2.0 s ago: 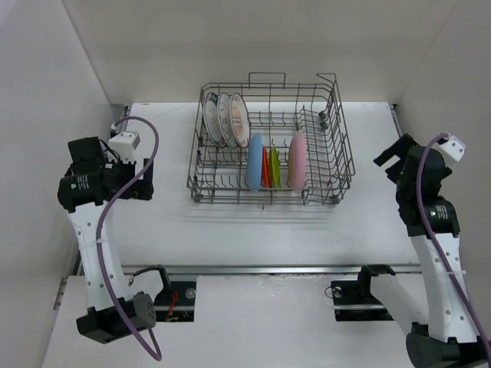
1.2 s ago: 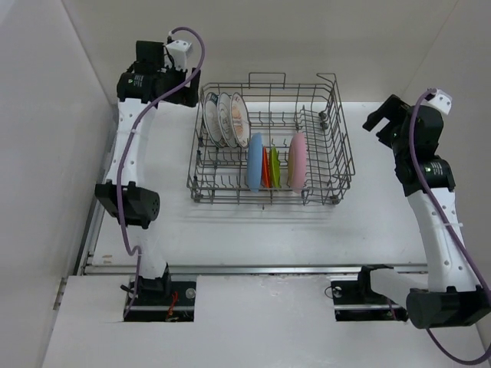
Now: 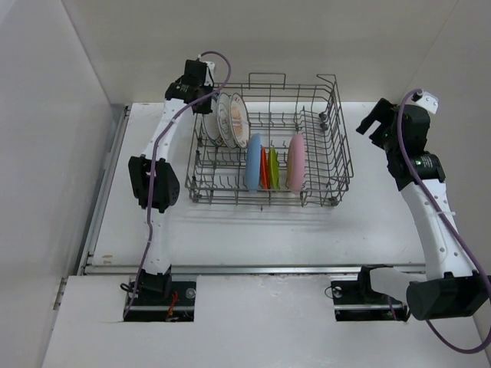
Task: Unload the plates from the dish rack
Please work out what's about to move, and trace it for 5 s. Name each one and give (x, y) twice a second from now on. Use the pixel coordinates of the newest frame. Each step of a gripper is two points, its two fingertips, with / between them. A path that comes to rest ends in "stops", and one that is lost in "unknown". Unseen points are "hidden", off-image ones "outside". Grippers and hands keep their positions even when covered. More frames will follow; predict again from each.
white plate with dark green lettered rim: (213, 120) (207, 102) (165, 120) (173, 155) (174, 166) (166, 172) stops
pink plate: (296, 163) (296, 163) (296, 163) (296, 163) (296, 163) (296, 163) (296, 163) (296, 163) (299, 163) (309, 139) (297, 141)
robot's left gripper: (204, 110)/(206, 110) (203, 89)/(206, 90) (137, 106)/(139, 105) (164, 159)/(167, 158) (159, 164)/(162, 162) (137, 176)/(149, 172) (136, 110)/(163, 104) (204, 98)/(230, 108) (188, 95)/(216, 104) (184, 98)/(213, 106) (171, 108)/(200, 115)
robot's right gripper: (365, 120)/(390, 135) (364, 122)/(390, 136) (354, 125)/(379, 137) (341, 125)/(366, 135) (331, 128)/(357, 136) (311, 138)/(337, 142) (308, 139)/(334, 142) (302, 139)/(327, 142) (295, 153)/(301, 154) (300, 131)/(304, 131) (285, 145)/(289, 142)

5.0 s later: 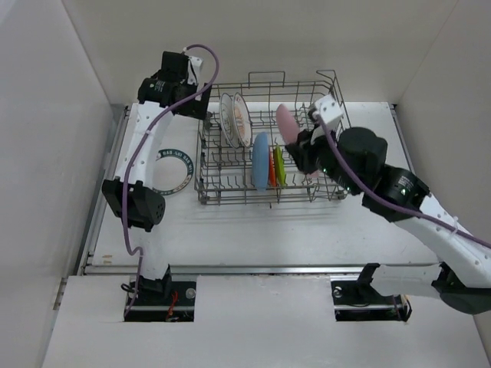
white plate with thin dark rim: (229, 120) (229, 120) (229, 120) (229, 120) (229, 120) (229, 120) (229, 120) (227, 117) (222, 109) (216, 95) (182, 83)
pink plate: (296, 141) (266, 225) (261, 232) (255, 237) stops
robot's left gripper: (171, 108)/(200, 115) (134, 126)/(168, 127) (137, 131)/(170, 133) (137, 131)/(171, 133) (147, 123)/(179, 127) (186, 114)/(214, 122) (200, 113)/(225, 120) (219, 119)/(225, 120) (217, 113)/(221, 113) (202, 82)/(204, 83) (154, 66)/(156, 66)
robot's right gripper: (284, 145)/(289, 142) (254, 237)/(256, 233) (249, 247)/(251, 243) (231, 257)/(243, 241) (213, 204)/(239, 187) (278, 133)/(302, 132) (274, 139)/(294, 139) (275, 139)/(295, 139) (276, 139)/(296, 139) (279, 136)/(299, 136) (279, 137)/(299, 137)

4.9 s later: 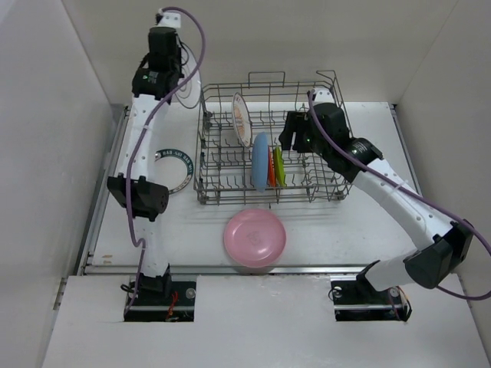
white plate with thin dark rim: (186, 75) (158, 125) (171, 156) (160, 154) (162, 165) (163, 171) (161, 174) stops
robot's left gripper: (165, 66)/(168, 66) (137, 118)/(138, 117) (151, 151)/(152, 150) (139, 151)/(140, 150) (143, 163)/(144, 162) (137, 169)/(143, 166) (128, 173)/(144, 169) (167, 102)/(192, 108) (218, 94)/(244, 103) (227, 112)/(237, 115) (227, 109)/(229, 109)
robot's right gripper: (280, 137)/(300, 137) (274, 140)/(292, 140) (273, 144)/(292, 143) (273, 144)/(291, 143) (273, 144)/(291, 143) (272, 144)/(291, 143) (271, 144)/(291, 142) (277, 138)/(298, 140) (285, 147)/(306, 149) (286, 153)/(306, 154) (286, 153)/(306, 154)

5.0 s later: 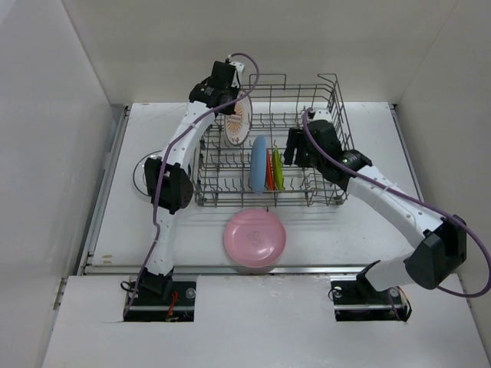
white plate with orange sunburst: (238, 118) (235, 93) (206, 104) (167, 170) (163, 166) (157, 173) (163, 173) stops
blue plate: (259, 164) (259, 164) (259, 164) (259, 164) (259, 164) (259, 164) (259, 164) (264, 161) (266, 160) stops
small orange plate: (269, 169) (269, 169) (269, 169) (269, 169) (269, 169) (269, 169) (269, 169) (277, 166) (280, 165) stops
small lime green plate: (278, 169) (278, 169) (278, 169) (278, 169) (278, 169) (278, 169) (278, 169) (285, 165) (288, 164) stops
robot's left gripper: (227, 109)/(229, 109) (223, 85)/(225, 85) (144, 77)/(146, 77) (147, 164)/(148, 164) (143, 164)/(145, 163) (133, 176)/(143, 170) (134, 176)/(150, 170) (128, 169)/(146, 163) (126, 167)/(144, 161) (136, 152)/(156, 149) (191, 134)/(211, 139)
robot's right gripper: (286, 153)/(306, 154) (288, 151)/(308, 152) (277, 153)/(296, 152) (263, 148)/(281, 146) (261, 148)/(279, 147) (256, 153)/(273, 151) (252, 152)/(266, 150) (253, 153)/(253, 153) (258, 150)/(261, 150) (262, 154)/(267, 152) (261, 150)/(266, 149)

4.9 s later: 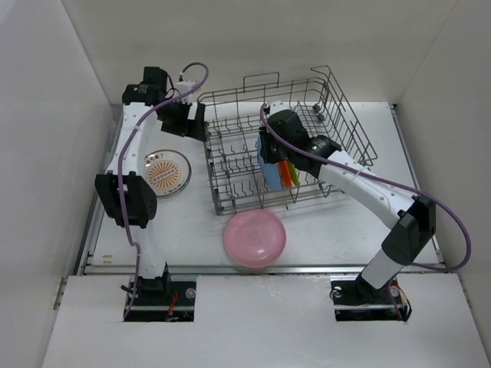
blue plate: (269, 162) (264, 159) (256, 155) (258, 152) (278, 104) (275, 110) (242, 183) (258, 219) (257, 234) stops
small orange plate: (284, 168) (277, 164) (270, 163) stops
small lime green plate: (292, 166) (285, 163) (279, 163) stops
robot's left gripper: (185, 135)/(205, 140) (205, 151)/(209, 151) (202, 141)/(205, 141) (203, 138)/(205, 139) (203, 138)/(205, 139) (203, 138)/(205, 139) (202, 138)/(204, 138) (203, 138)/(205, 138) (203, 138)/(205, 138) (202, 138)/(205, 138) (197, 105)/(219, 111)
robot's right gripper: (262, 151)/(267, 150) (258, 148)/(263, 147) (252, 141)/(257, 141) (255, 138)/(260, 138) (262, 94)/(264, 94) (262, 98)/(263, 98) (230, 209)/(231, 208) (243, 235)/(244, 234) (232, 250)/(243, 232) (232, 198)/(254, 183) (338, 98)/(362, 109)

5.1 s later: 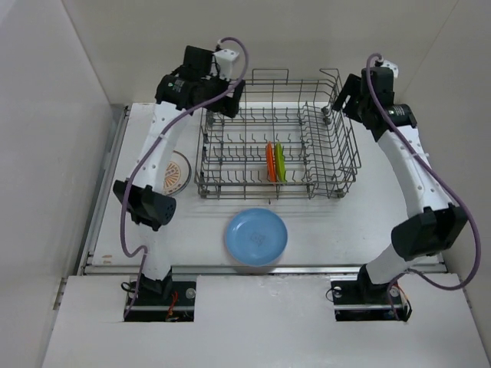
small orange plate: (270, 163) (270, 163) (264, 156) (259, 156) (259, 156) (259, 156) (259, 154) (258, 141) (250, 156) stops
small lime green plate: (279, 162) (279, 162) (272, 156) stops
grey wire dish rack: (275, 138) (275, 138) (269, 133) stops
robot's left gripper: (214, 101)/(238, 111) (249, 141)/(265, 148) (253, 141)/(268, 147) (249, 136)/(264, 143) (250, 139)/(259, 144) (252, 143)/(260, 147) (256, 150)/(262, 153) (252, 132)/(257, 134) (241, 111)/(245, 114) (242, 144)/(254, 151) (242, 149)/(243, 150)
robot's right gripper: (337, 103)/(359, 113) (337, 119)/(348, 124) (335, 122)/(335, 122) stops

